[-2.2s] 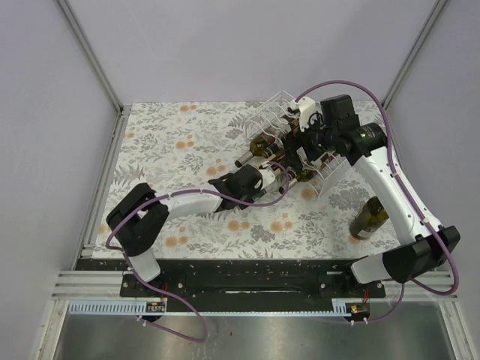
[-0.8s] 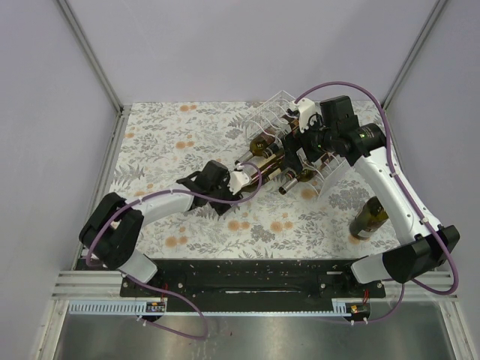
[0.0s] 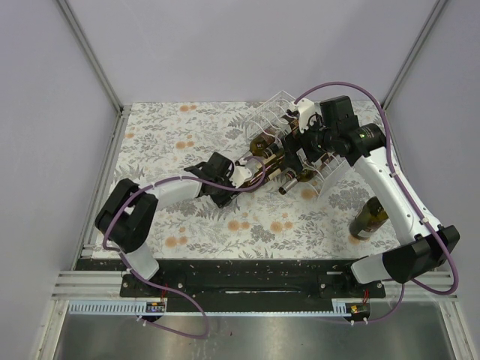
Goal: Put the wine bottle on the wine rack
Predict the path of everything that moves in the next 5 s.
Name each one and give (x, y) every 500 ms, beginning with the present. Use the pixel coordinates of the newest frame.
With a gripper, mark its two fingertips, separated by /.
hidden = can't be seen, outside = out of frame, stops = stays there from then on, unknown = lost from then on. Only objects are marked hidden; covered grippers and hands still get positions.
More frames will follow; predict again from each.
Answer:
dark wine bottle with black neck: (264, 170) (264, 171) (263, 171) (268, 168) (273, 164) (279, 160) (283, 157) (287, 154) (290, 152) stops
robot's left gripper: (224, 196)/(229, 204) (224, 197)/(228, 203) (225, 196)/(229, 202) (230, 194)/(234, 199) (240, 181)/(244, 187) (246, 179)/(251, 184) (251, 174)/(256, 180) (256, 172)/(260, 178) (258, 172)/(263, 177) (260, 170)/(265, 175) (261, 167)/(268, 175)

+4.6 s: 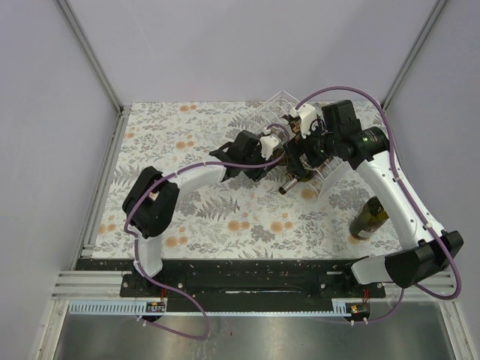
olive green labelled wine bottle: (371, 215) (371, 215) (371, 215) (371, 215) (371, 215) (371, 215) (371, 215) (372, 214) (373, 214) (378, 212) (360, 214)
robot's left gripper: (260, 170)/(265, 175) (261, 167)/(268, 175) (253, 166)/(262, 177) (231, 174)/(239, 188) (225, 177)/(231, 192) (226, 175)/(232, 191) (226, 175)/(232, 191) (226, 177)/(232, 193) (226, 178)/(231, 195) (227, 179)/(232, 195) (231, 174)/(237, 191)
robot's right gripper: (288, 169)/(307, 152) (289, 169)/(309, 152) (290, 169)/(309, 152) (316, 164)/(341, 145) (354, 181)/(387, 166) (371, 190)/(407, 183) (373, 191)/(408, 187) (378, 193)/(401, 190) (380, 190)/(396, 189) (381, 191)/(395, 190) (365, 190)/(376, 187)

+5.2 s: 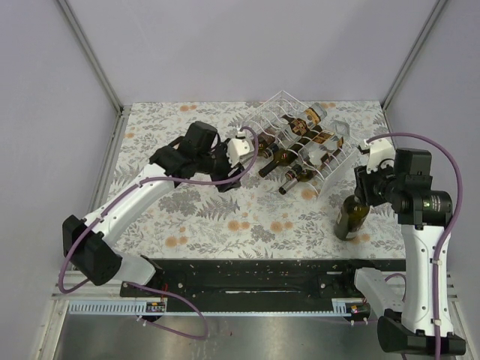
olive green labelled wine bottle: (353, 214) (323, 207) (293, 201) (263, 195) (242, 189) (233, 185) (227, 182) stops
robot's left gripper: (234, 169)/(240, 185) (251, 163)/(256, 180) (255, 158)/(260, 176) (226, 148)/(233, 165) (186, 148)/(198, 163) (183, 154)/(195, 168) (183, 157)/(195, 172) (183, 157)/(195, 173) (182, 159)/(194, 177) (196, 160)/(205, 185) (221, 158)/(217, 184)
robot's right gripper: (356, 192)/(366, 188) (334, 177)/(342, 172) (301, 175)/(306, 167) (261, 174)/(265, 165) (230, 164)/(235, 156) (223, 163)/(227, 154) (219, 163)/(224, 154) (217, 166)/(225, 152) (213, 164)/(226, 140) (228, 160)/(245, 137) (261, 146)/(282, 130)

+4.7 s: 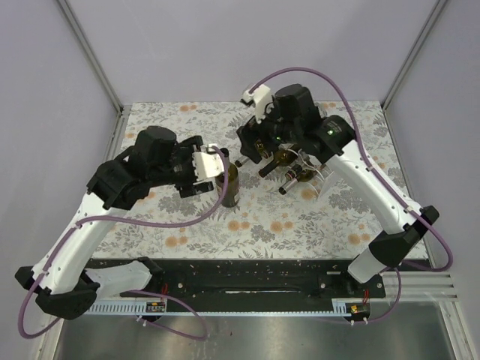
olive green labelled wine bottle: (227, 182) (227, 182) (227, 182) (227, 182) (227, 182) (227, 182) (225, 180) (224, 173) (216, 156) (212, 139) (234, 126)
robot's left gripper: (200, 155)/(206, 182) (229, 159)/(219, 182) (238, 157)/(219, 172) (233, 155)/(213, 166) (231, 160)/(211, 168) (230, 161)/(216, 167) (225, 159)/(216, 163) (210, 158)/(204, 164) (181, 150)/(179, 160) (173, 138)/(176, 147) (208, 115)/(214, 122)
robot's right gripper: (242, 151)/(260, 130) (269, 148)/(290, 134) (278, 144)/(299, 131) (277, 146)/(298, 133) (277, 148)/(298, 135) (277, 149)/(298, 137) (278, 151)/(298, 139) (278, 151)/(298, 139) (276, 146)/(296, 134) (276, 141)/(296, 129) (297, 127)/(319, 120)

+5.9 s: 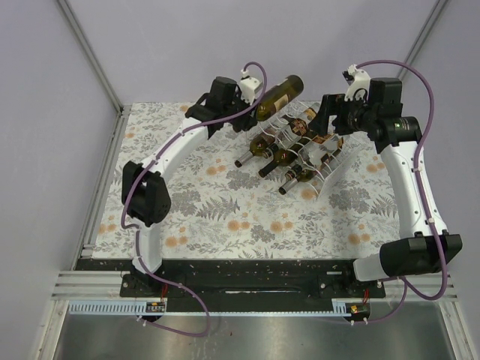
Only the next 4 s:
olive green labelled wine bottle: (275, 101) (276, 116) stops
robot's left gripper: (250, 118)/(256, 122) (254, 132)/(260, 136) (255, 133)/(261, 137) (257, 131)/(266, 137) (258, 128)/(267, 135) (255, 123)/(268, 134) (234, 103)/(255, 117) (160, 121)/(187, 126) (149, 131)/(177, 134)
robot's right gripper: (310, 125)/(333, 122) (309, 128)/(331, 126) (309, 129)/(331, 126) (309, 129)/(331, 126) (309, 129)/(331, 126) (309, 129)/(330, 126) (316, 137)/(341, 133) (336, 133)/(366, 131) (343, 137)/(374, 136)

